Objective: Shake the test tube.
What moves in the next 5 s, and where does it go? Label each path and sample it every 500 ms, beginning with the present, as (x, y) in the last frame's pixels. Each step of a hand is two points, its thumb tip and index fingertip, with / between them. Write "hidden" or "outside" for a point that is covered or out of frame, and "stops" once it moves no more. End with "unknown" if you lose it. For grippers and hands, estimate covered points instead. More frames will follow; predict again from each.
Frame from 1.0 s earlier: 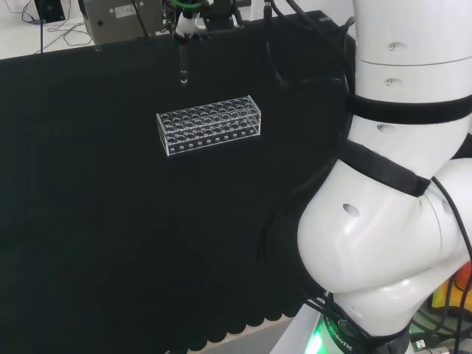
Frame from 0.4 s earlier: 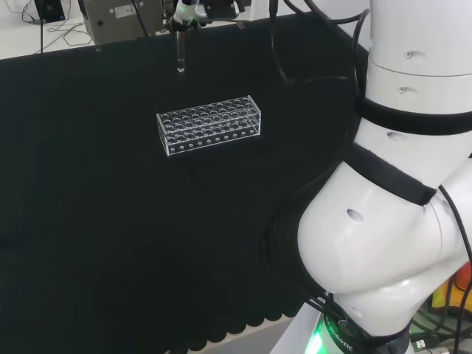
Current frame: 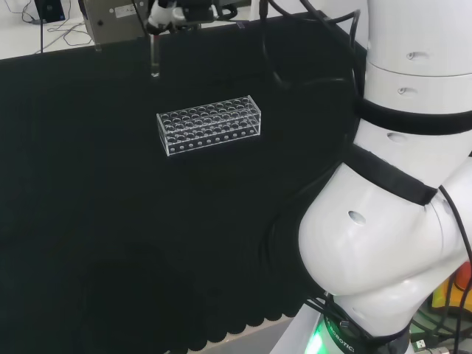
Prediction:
clear glass test tube: (155, 52) (121, 56) (164, 52) (226, 40) (253, 33) (220, 37) (170, 43) (158, 44) (186, 42) (228, 35) (241, 31)
robot hand: (151, 30)/(159, 27) (118, 33)/(126, 31) (161, 29)/(169, 27) (220, 19)/(228, 17) (246, 13)/(254, 10) (214, 17)/(222, 14) (164, 22)/(172, 19) (152, 23)/(160, 20) (180, 22)/(188, 19) (222, 15)/(230, 12) (235, 11)/(243, 9)

